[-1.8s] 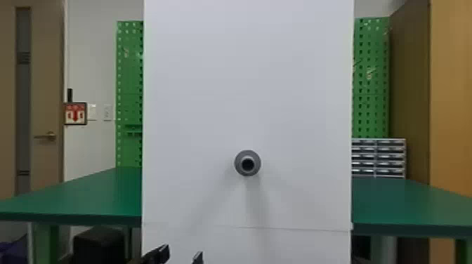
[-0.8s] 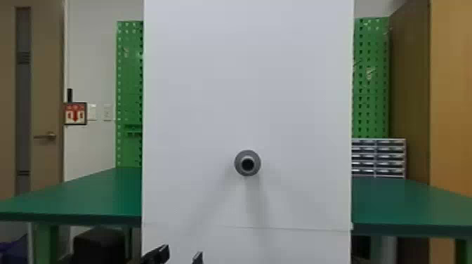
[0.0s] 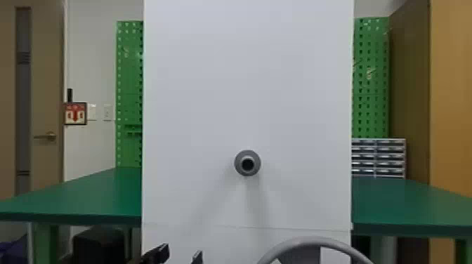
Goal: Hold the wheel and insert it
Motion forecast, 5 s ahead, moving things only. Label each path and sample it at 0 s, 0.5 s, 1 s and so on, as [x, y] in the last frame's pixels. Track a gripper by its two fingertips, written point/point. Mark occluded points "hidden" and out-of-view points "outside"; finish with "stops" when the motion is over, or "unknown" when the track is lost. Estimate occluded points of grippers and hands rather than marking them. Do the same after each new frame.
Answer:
gray five-spoke wheel: [318, 263] [321, 263] [323, 248] [324, 229] [321, 200] [319, 175] [320, 163] [320, 162] [319, 163] [307, 164] [289, 167]
robot's right gripper: outside outside [369, 244]/[374, 243] [371, 211]/[376, 211] [366, 185]/[372, 184] [363, 162]/[369, 161] [369, 149]/[375, 149] [368, 151]/[374, 150] [367, 151]/[373, 150] [359, 154]/[364, 153] [338, 155]/[343, 155]

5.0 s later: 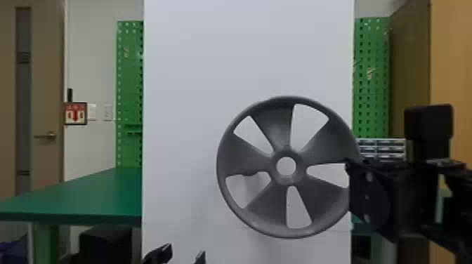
gray five-spoke wheel: [289, 167] [272, 169] [254, 168] [243, 164] [244, 164] stops
robot's right gripper: [338, 155]/[343, 155] [325, 158]/[330, 157] [306, 154]/[311, 154] [295, 152]/[300, 151] [298, 153]/[304, 153] [301, 154]/[307, 154] [301, 154]/[306, 153] [300, 156]/[305, 155] [297, 156]/[301, 155] stops

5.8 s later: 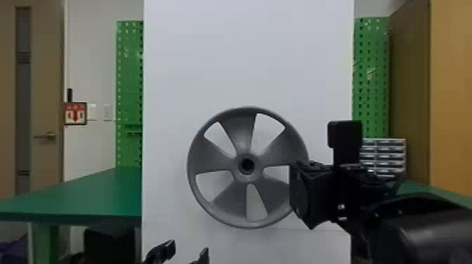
robot's right gripper: [295, 158]/[300, 158] [295, 158]/[299, 158] [294, 160]/[299, 160] [300, 163]/[305, 163] [304, 164]/[309, 164] [303, 167]/[311, 167] [297, 166]/[317, 166] [288, 167]/[323, 167] [287, 167]/[324, 166] [285, 168]/[322, 167] [280, 169]/[319, 168]

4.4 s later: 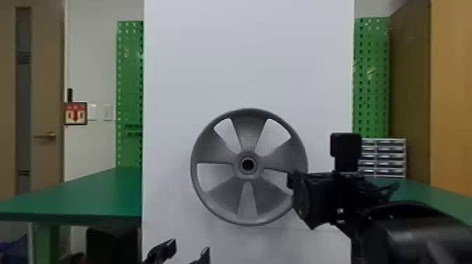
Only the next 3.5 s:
robot's right gripper: [286, 168]/[323, 167] [280, 168]/[318, 167] [281, 173]/[322, 172] [278, 183]/[321, 181] [290, 198]/[337, 196] [318, 255]/[368, 253] outside outside

